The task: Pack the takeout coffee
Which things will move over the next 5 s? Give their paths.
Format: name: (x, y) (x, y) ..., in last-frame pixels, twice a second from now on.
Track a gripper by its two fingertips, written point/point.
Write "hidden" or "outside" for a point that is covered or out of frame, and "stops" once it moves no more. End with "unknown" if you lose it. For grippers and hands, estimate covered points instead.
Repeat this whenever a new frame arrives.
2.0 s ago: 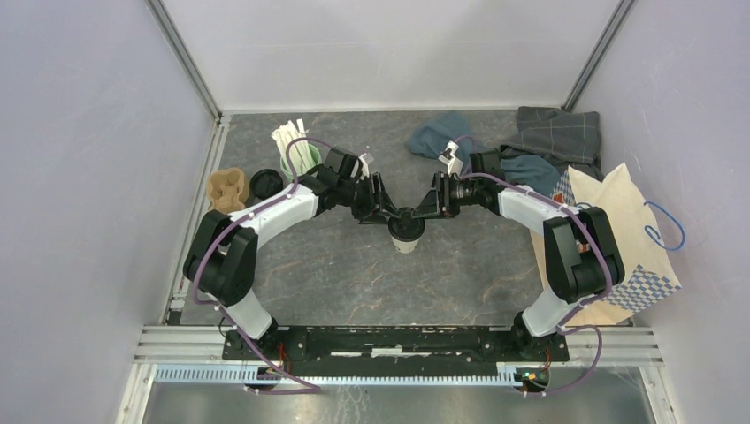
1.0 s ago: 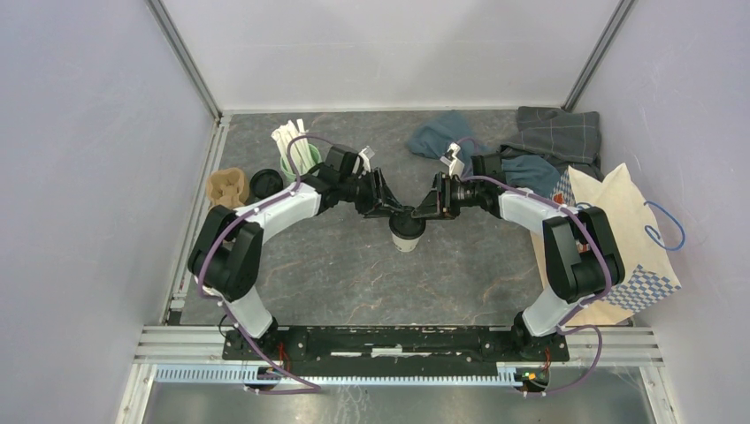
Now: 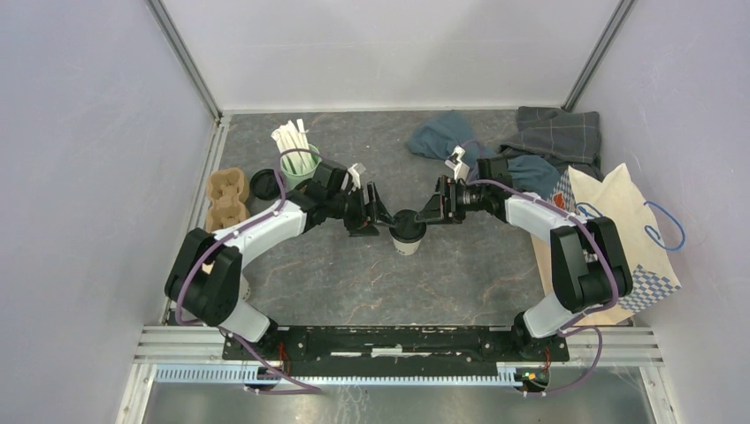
robot's left gripper: (380, 232)/(396, 225) (382, 236)/(395, 229) (386, 228)/(402, 221) (389, 237)/(398, 233) (388, 234)/(398, 230) (390, 226)/(404, 222) (384, 222)/(406, 216) (390, 230)/(404, 226) stops
robot's right gripper: (416, 218)/(427, 221) (419, 226)/(425, 228) (419, 225)/(426, 227) (419, 225)/(426, 227) (420, 225)/(427, 226) (423, 230)/(429, 233) (426, 220)/(436, 224) (427, 218)/(433, 221) (430, 219)/(438, 222) (434, 229)/(438, 231) (432, 230)/(434, 231)

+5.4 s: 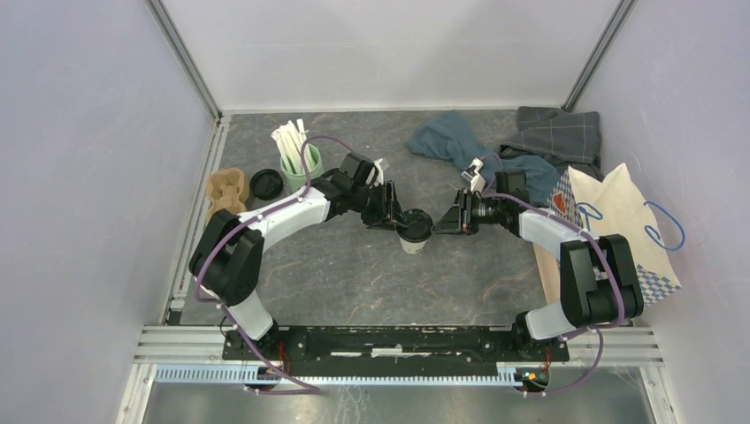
white coffee cup with black lid: (414, 232) (414, 231) (414, 231) (414, 231) (415, 231) (418, 228) (429, 215) (441, 204) (453, 194) (454, 193) (446, 200)
robot's left gripper: (396, 228)/(408, 225) (388, 223)/(410, 217) (366, 207)/(391, 203) (358, 218)/(384, 215) (358, 219)/(384, 215) (358, 219)/(384, 215) (358, 219)/(385, 215) (357, 218)/(384, 214) (355, 219)/(382, 215) (356, 219)/(382, 215) (375, 196)/(397, 187)
robot's right gripper: (432, 229)/(435, 230) (431, 213)/(446, 214) (404, 218)/(428, 200) (404, 230)/(427, 209) (404, 233)/(427, 211) (408, 230)/(429, 209) (417, 222)/(440, 201) (449, 188)/(477, 176) (448, 188)/(478, 175) (446, 185)/(476, 172) (438, 203)/(464, 185)

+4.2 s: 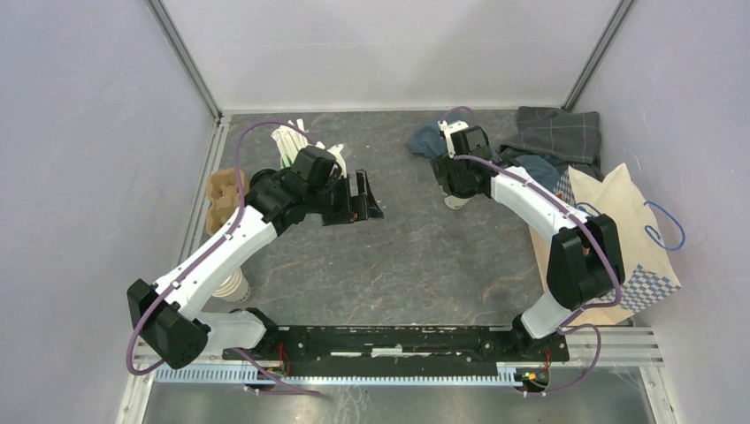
white coffee cup with black lid: (458, 190) (450, 197) (442, 203) (438, 206) (441, 213) (454, 230) (462, 242) (454, 240) (435, 232) (413, 223) (408, 220)
robot's left gripper: (355, 219)/(382, 215) (360, 212)/(385, 206) (389, 189)/(409, 180) (418, 194)/(436, 185) (419, 205)/(436, 199) (416, 212)/(434, 206) (401, 207)/(422, 200) (396, 210)/(418, 203) (389, 206)/(412, 199) (384, 198)/(409, 190) (386, 207)/(411, 201)
robot's right gripper: (448, 187)/(479, 175) (441, 191)/(469, 175) (435, 208)/(460, 188) (430, 211)/(453, 189) (431, 211)/(454, 188) (433, 206)/(457, 184) (447, 213)/(478, 204) (449, 256)/(477, 247) (431, 250)/(448, 236) (411, 242)/(419, 219) (409, 241)/(416, 217)

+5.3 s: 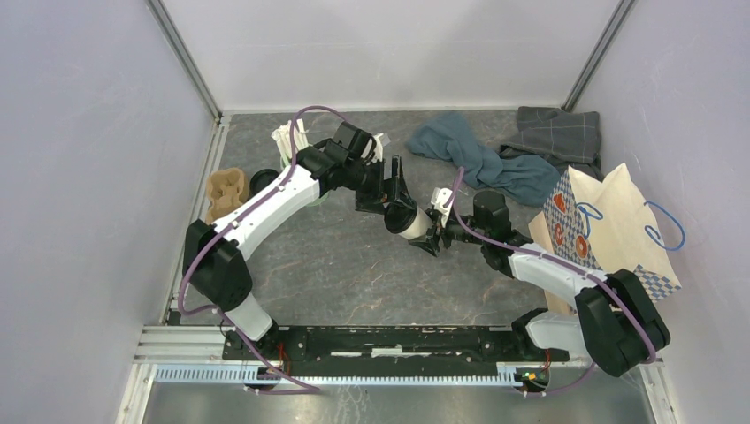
white coffee cup with black lid: (409, 220) (409, 220) (407, 214) (409, 200) (410, 192) stops
robot's left gripper: (388, 212)/(413, 207) (388, 211)/(412, 207) (386, 208)/(410, 203) (396, 180)/(423, 181) (397, 180)/(424, 187) (395, 179)/(425, 188) (392, 179)/(423, 188) (363, 160)/(400, 167) (356, 180)/(390, 188) (339, 170)/(375, 176) (259, 156)/(297, 147)
robot's right gripper: (410, 240)/(417, 217) (409, 241)/(417, 218) (407, 241)/(420, 212) (438, 212)/(465, 189) (464, 221)/(497, 202) (467, 227)/(500, 208) (471, 211)/(506, 193) (538, 154)/(585, 155) (582, 156)/(621, 177) (573, 163)/(609, 186) (520, 144)/(564, 144)

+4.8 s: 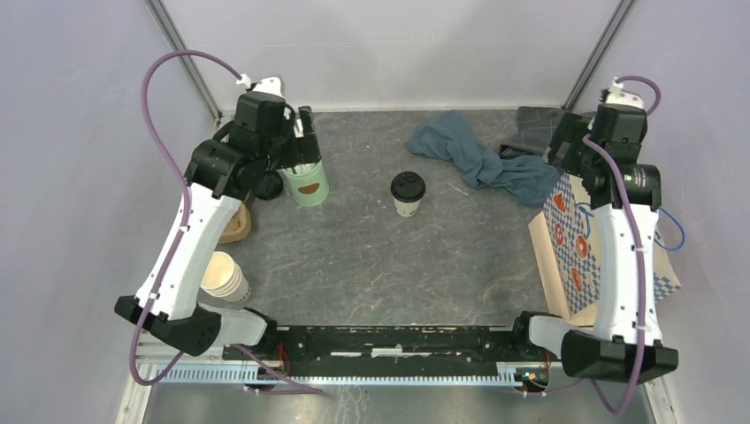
robot's left gripper: (278, 153)/(316, 147) (222, 199)/(254, 186) (232, 197)/(245, 190) (234, 202)/(243, 198) (237, 199)/(241, 197) (236, 201)/(241, 199) (237, 201)/(238, 200) (237, 202)/(238, 201) (237, 201)/(237, 201) (233, 199)/(233, 199) (227, 199)/(227, 199)
robot's right gripper: (553, 152)/(594, 165) (467, 180)/(503, 160) (450, 213)/(481, 189) (447, 212)/(478, 188) (445, 211)/(476, 187) (445, 211)/(476, 187) (444, 211)/(475, 187) stops

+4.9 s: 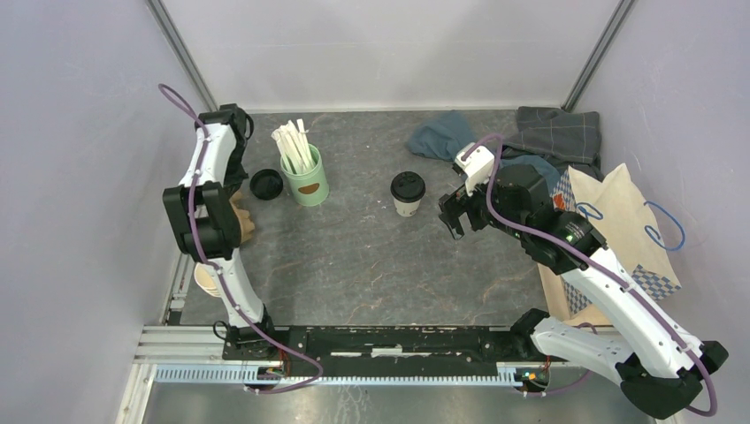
robot's left gripper: (226, 199)/(226, 199) (216, 198)/(238, 189) (208, 197)/(231, 187) (224, 186)/(235, 185) (218, 192)/(231, 193) (219, 185)/(247, 181) (231, 218)/(249, 206) (243, 208)/(253, 200) (247, 215)/(253, 211) stops

